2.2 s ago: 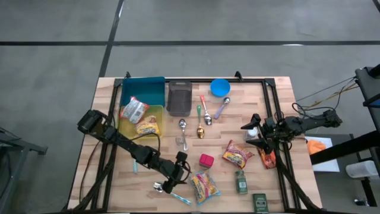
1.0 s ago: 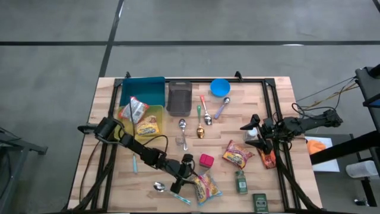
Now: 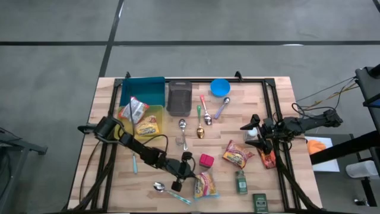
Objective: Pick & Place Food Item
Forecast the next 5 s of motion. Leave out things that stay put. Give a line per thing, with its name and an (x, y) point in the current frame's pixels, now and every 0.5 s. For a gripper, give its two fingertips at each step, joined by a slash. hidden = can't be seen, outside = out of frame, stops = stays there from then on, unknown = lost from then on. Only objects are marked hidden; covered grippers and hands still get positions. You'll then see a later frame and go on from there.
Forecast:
yellow and blue snack bag: (205, 184) (196, 180) (187, 169) (184, 159) (181, 146) (176, 136) (172, 132) (163, 127) (153, 122) (151, 121) (150, 119)
robot's left gripper: (196, 177)/(196, 177) (189, 169)/(189, 169) (186, 159)/(186, 159) (181, 151)/(181, 151) (177, 142)/(177, 142) (168, 131)/(168, 131) (165, 129)/(165, 129) (157, 122)/(158, 122) (147, 116)/(147, 116) (139, 111)/(139, 111) (144, 113)/(144, 113)

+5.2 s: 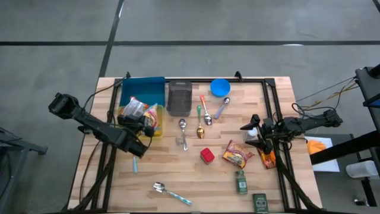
robot's left gripper: (146, 114)/(146, 114) (144, 114)/(147, 115) (143, 112)/(152, 116) (149, 110)/(158, 115) (164, 115)/(172, 123) (180, 128)/(184, 139) (197, 139)/(197, 151) (214, 146)/(214, 158) (221, 148)/(222, 159) (223, 148)/(224, 159) (224, 151)/(223, 163)

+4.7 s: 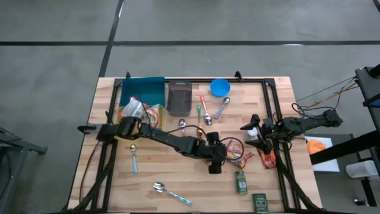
red and yellow snack bag: (237, 155) (237, 155) (238, 155) (238, 155) (238, 155) (237, 155) (237, 155) (234, 156) (227, 160) (217, 165) (200, 168)
robot's left gripper: (224, 147)/(225, 158) (225, 154)/(225, 165) (227, 154)/(227, 163) (232, 152)/(232, 160) (226, 152)/(226, 160) (226, 152)/(226, 160) (226, 155)/(226, 157) (226, 156)/(226, 156) (218, 158)/(218, 158) (204, 166)/(204, 166) (182, 167)/(182, 167)

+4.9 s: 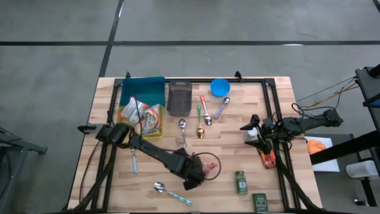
red and yellow snack bag: (203, 168) (187, 169) (173, 170) (163, 171) (152, 170) (145, 168) (141, 162) (131, 143) (130, 128) (129, 124) (128, 126)
small jar with pink lid: hidden hidden (162, 154) (156, 152) hidden hidden (154, 152) stops
robot's left gripper: (187, 168)/(187, 168) (170, 166)/(170, 166) (158, 166)/(158, 166) (155, 168)/(155, 168) (153, 168)/(153, 168) (144, 169)/(144, 169) (136, 159)/(136, 159) (124, 141)/(124, 141) (124, 121)/(124, 121) (125, 123)/(125, 123) (129, 121)/(129, 121)

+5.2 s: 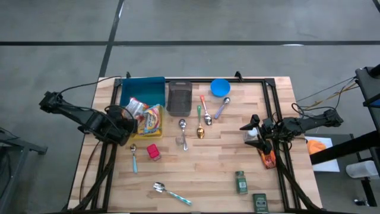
robot's left gripper: (128, 122)/(130, 122) (128, 121)/(137, 123) (131, 119)/(140, 122) (149, 123)/(156, 131) (150, 124)/(158, 130) (151, 128)/(159, 131) (152, 141)/(160, 138) (155, 152)/(164, 148) (147, 161)/(157, 156) (149, 157)/(159, 152) (148, 154)/(158, 150)

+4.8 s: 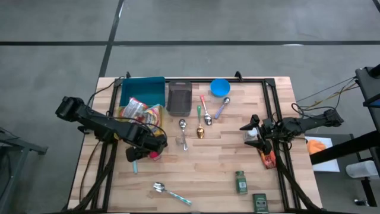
small jar with pink lid: (154, 152) (154, 152) (154, 152) (154, 153) (154, 153) (155, 153) (156, 153) (159, 147) (164, 127) (165, 102) (168, 97)
robot's left gripper: (148, 155)/(158, 151) (147, 153)/(157, 149) (149, 154)/(159, 150) (150, 155)/(159, 151) (152, 155)/(159, 152) (152, 155)/(159, 152) (153, 155)/(160, 152) (157, 148)/(165, 145) (165, 124)/(172, 123) (166, 98)/(173, 98) (171, 92)/(177, 92)

